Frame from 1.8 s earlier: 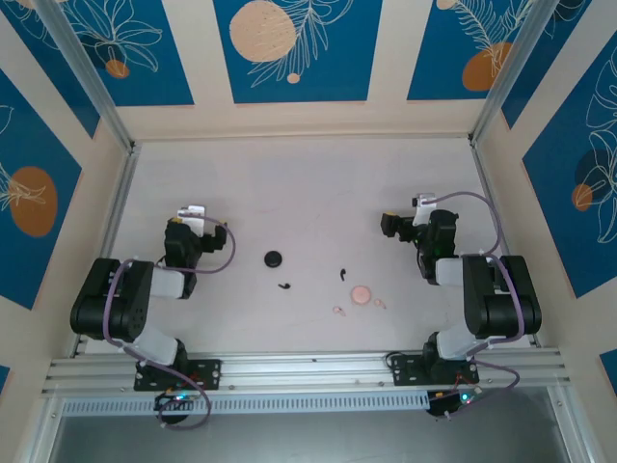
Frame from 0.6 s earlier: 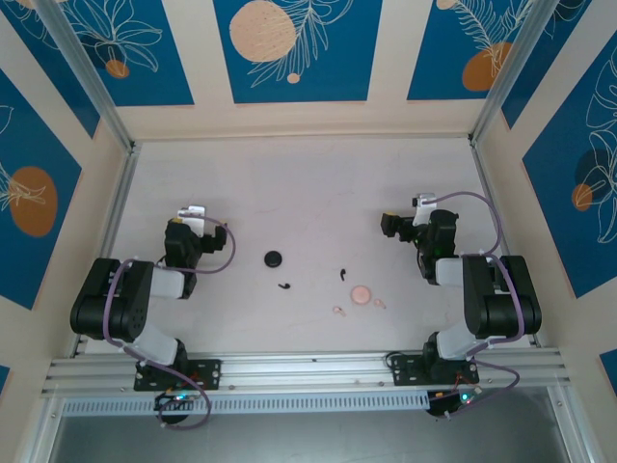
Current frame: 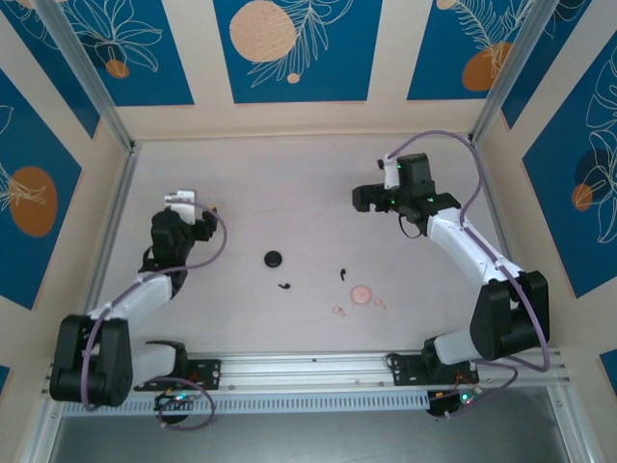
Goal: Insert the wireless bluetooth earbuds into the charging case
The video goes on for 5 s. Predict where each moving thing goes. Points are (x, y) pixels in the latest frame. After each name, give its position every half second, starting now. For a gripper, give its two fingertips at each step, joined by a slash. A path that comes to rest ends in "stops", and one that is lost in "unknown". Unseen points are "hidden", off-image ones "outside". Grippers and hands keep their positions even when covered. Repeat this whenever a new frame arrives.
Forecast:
black round charging case: (273, 259) (273, 259) (273, 259) (273, 259) (273, 259) (273, 259) (272, 259) hidden (300, 255) stops
robot's left gripper: (186, 206)/(210, 207) (229, 223)/(252, 225) (257, 248)/(279, 252) (265, 248)/(287, 253) (266, 253)/(287, 257) (264, 258)/(282, 261) (266, 259)/(280, 261) (280, 240)/(291, 248) (298, 250)/(304, 263) stops
robot's right gripper: (360, 195)/(391, 191) (360, 223)/(387, 232) (359, 232)/(381, 245) (356, 232)/(377, 244) (356, 232)/(377, 245) (355, 233)/(376, 246) (356, 233)/(376, 246) (366, 220)/(381, 232) (338, 234)/(346, 241) (311, 246)/(317, 252) (302, 248)/(307, 253)

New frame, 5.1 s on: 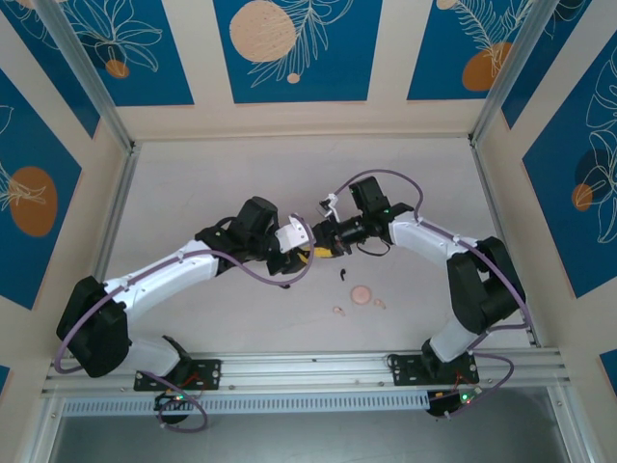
black round charging case: (303, 255) (303, 255) (308, 258) (314, 260) (319, 263) (315, 264) (313, 263) (317, 260) (293, 230) (269, 220) (247, 217)
robot's left gripper: (302, 247)/(306, 260) (301, 245)/(306, 259) (303, 243)/(311, 268) (308, 252)/(309, 271) (310, 260)/(308, 276) (311, 262)/(310, 274) (311, 264)/(311, 269) (313, 265)/(313, 270) (288, 235)/(290, 238) (259, 217)/(262, 219) (243, 221)/(247, 222)
robot's right gripper: (302, 248)/(306, 252) (300, 249)/(304, 252) (318, 239)/(321, 238) (329, 257)/(329, 252) (324, 267)/(324, 261) (319, 267)/(318, 262) (318, 269)/(315, 257) (327, 239)/(328, 225) (323, 229)/(328, 220) (302, 257)/(314, 259) (275, 282)/(288, 287)

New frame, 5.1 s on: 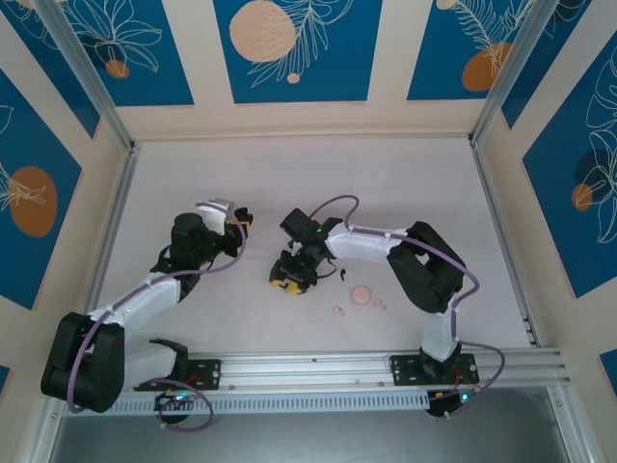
black round charging case: (243, 216) (241, 217) (239, 218) (236, 220) (235, 220) (234, 220) (235, 221) (255, 229) (279, 240) (293, 244) (298, 245)
robot's left gripper: (242, 222)/(246, 223) (241, 223)/(244, 224) (239, 224)/(242, 225) (235, 225)/(239, 227) (234, 226)/(238, 227) (234, 226)/(237, 227) (234, 226)/(238, 227) (246, 232)/(249, 233) (281, 245)/(283, 247) (294, 253)/(295, 256) (298, 249)/(299, 252)
robot's right gripper: (274, 285)/(287, 290) (276, 283)/(289, 289) (272, 269)/(284, 274) (278, 269)/(291, 272) (273, 276)/(284, 277) (276, 280)/(285, 281) (280, 280)/(286, 280) (293, 276)/(298, 276) (315, 262)/(319, 262) (317, 243)/(321, 241) (303, 240)/(307, 237)

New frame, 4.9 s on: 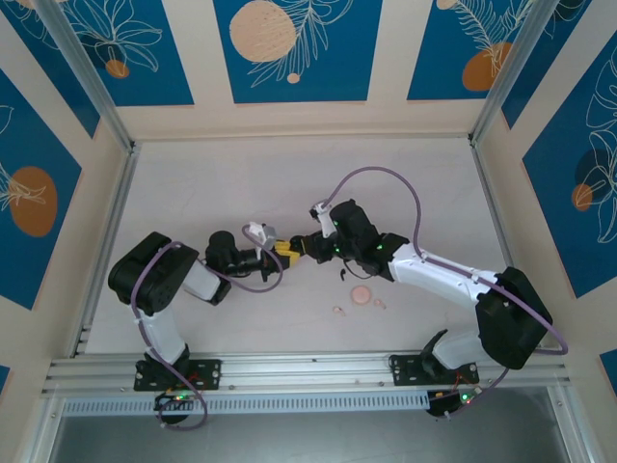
black round charging case: (298, 245) (298, 244) (297, 243) (297, 243) (296, 242) (296, 241) (296, 240) (295, 238) (292, 236) (284, 234) (282, 238)
robot's left gripper: (297, 250)/(298, 253) (298, 249)/(299, 252) (297, 248)/(299, 251) (297, 248)/(298, 251) (297, 247)/(299, 250) (297, 245)/(298, 249) (297, 245)/(298, 248) (297, 245)/(298, 248) (291, 241)/(293, 244) (282, 240)/(284, 244) (279, 246)/(282, 249)
robot's right gripper: (305, 241)/(310, 239) (299, 240)/(303, 238) (297, 241)/(301, 238) (297, 241)/(301, 238) (295, 243)/(301, 239) (291, 244)/(303, 237) (292, 240)/(305, 233) (308, 225)/(320, 221) (332, 222)/(347, 223) (359, 209)/(374, 212) (352, 213)/(366, 215)

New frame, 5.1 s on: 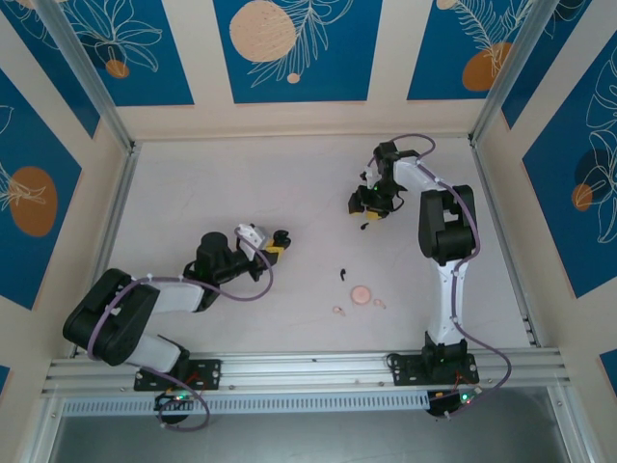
black round charging case: (281, 239) (281, 240) (281, 241) (280, 243) (280, 244) (280, 245) (282, 244) (292, 241) (301, 236) (303, 234) (305, 232)
robot's left gripper: (279, 245)/(282, 248) (279, 246)/(282, 249) (279, 247)/(281, 250) (278, 248)/(281, 251) (278, 249)/(280, 252) (278, 250)/(280, 253) (278, 248)/(281, 251) (290, 247)/(292, 251) (302, 241)/(304, 244) stops
robot's right gripper: (353, 214)/(367, 217) (354, 227)/(368, 230) (358, 218)/(372, 218) (356, 223)/(368, 221) (358, 227)/(367, 225) (359, 229)/(366, 227) (360, 230)/(365, 229) (355, 213)/(360, 212) (323, 224)/(328, 221) (310, 226)/(315, 223) (309, 228)/(313, 225)

